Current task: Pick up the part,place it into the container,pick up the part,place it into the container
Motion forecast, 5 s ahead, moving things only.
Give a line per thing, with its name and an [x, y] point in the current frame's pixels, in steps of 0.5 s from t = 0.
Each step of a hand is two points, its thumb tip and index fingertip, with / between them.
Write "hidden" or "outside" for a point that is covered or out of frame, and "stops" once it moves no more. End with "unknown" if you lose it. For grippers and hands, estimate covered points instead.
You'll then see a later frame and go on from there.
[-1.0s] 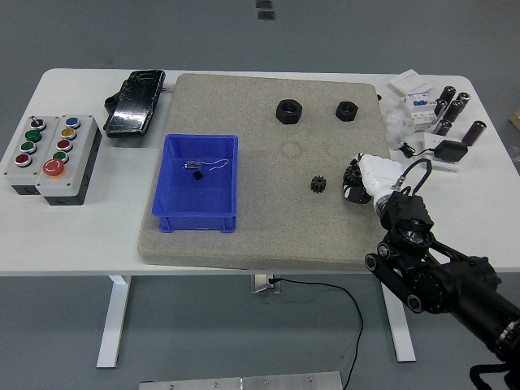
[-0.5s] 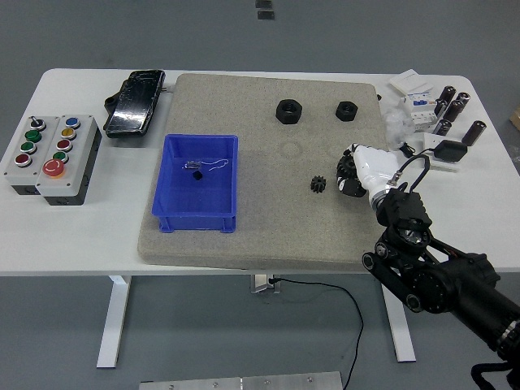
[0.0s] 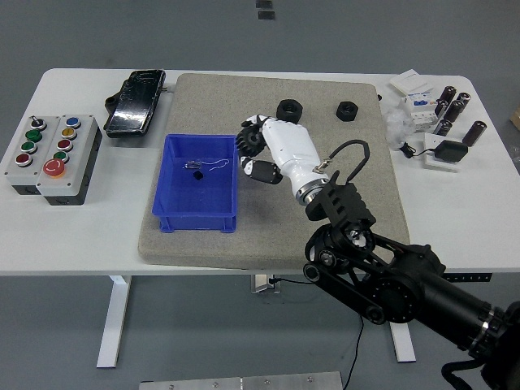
large black gear: [250, 141] [198, 185] [216, 185] [214, 202] [213, 206] [213, 206] [213, 206] [213, 206] [213, 206] [213, 206] [219, 205]
small black gear: hidden [318, 184] [318, 184] [318, 184] hidden [318, 184] [320, 183] [315, 175] [297, 160] [211, 182] [196, 209]
white and black robot hand: [243, 158]/[243, 128] [196, 202]/[188, 167] [211, 201]/[210, 169] [205, 204]/[210, 174] [240, 175]/[258, 140] [305, 182]/[323, 154] [311, 192]/[320, 168] [313, 186]/[312, 166] [296, 171]/[294, 150] [213, 196]/[207, 171] [210, 213]/[201, 188]

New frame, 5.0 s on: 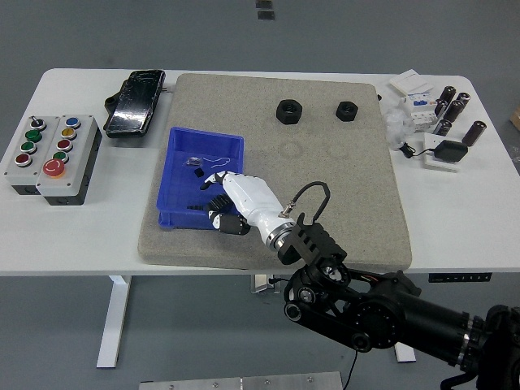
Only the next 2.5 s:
small black gear: [196, 209] [185, 206] stops
white and black robot hand: [210, 213]/[201, 188] [214, 196]/[211, 163] [268, 163]/[274, 136] [383, 135]/[393, 118] [443, 132]/[452, 115] [466, 126]/[481, 115]

